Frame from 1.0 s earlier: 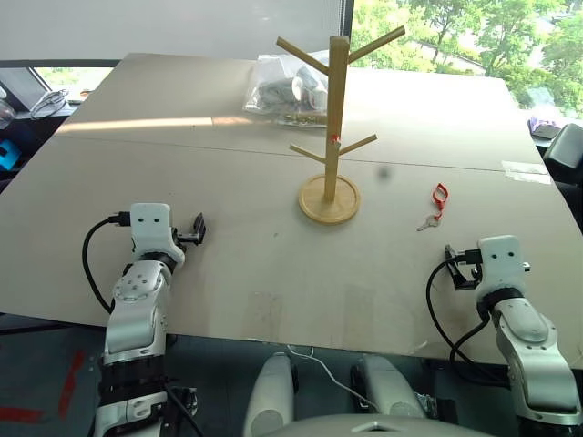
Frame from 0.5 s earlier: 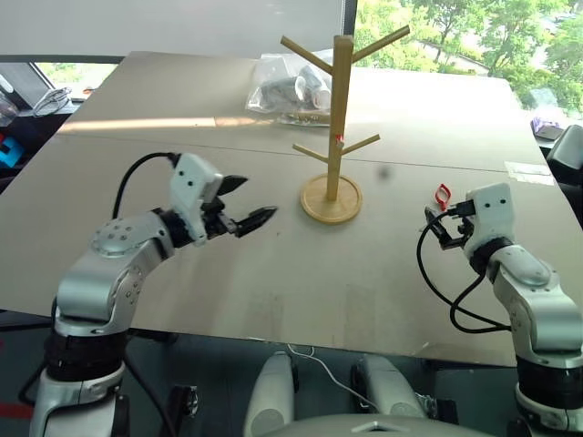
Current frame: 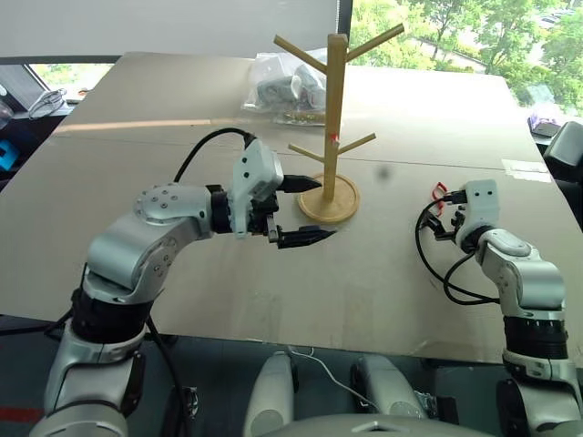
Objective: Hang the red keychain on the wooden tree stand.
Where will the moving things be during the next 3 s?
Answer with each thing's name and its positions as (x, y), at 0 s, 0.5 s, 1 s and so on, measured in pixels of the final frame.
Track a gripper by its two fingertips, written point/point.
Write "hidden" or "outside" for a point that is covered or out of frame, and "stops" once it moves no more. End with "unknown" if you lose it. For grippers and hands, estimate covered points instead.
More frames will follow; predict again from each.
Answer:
red keychain with key: (435, 208) (433, 208) (430, 208) (393, 176) (355, 164) (351, 167) (351, 167)
left gripper: (322, 185)/(336, 231) (317, 179)/(332, 224) (311, 176)/(327, 220) (284, 173)/(308, 212) (264, 161)/(295, 196) (266, 157)/(297, 193) (270, 157)/(301, 195)
right gripper: (424, 211)/(458, 208) (426, 211)/(445, 208) (428, 211)/(436, 208) (394, 177)/(399, 171) (358, 163)/(363, 155) (353, 160)/(358, 151) (350, 163)/(355, 156)

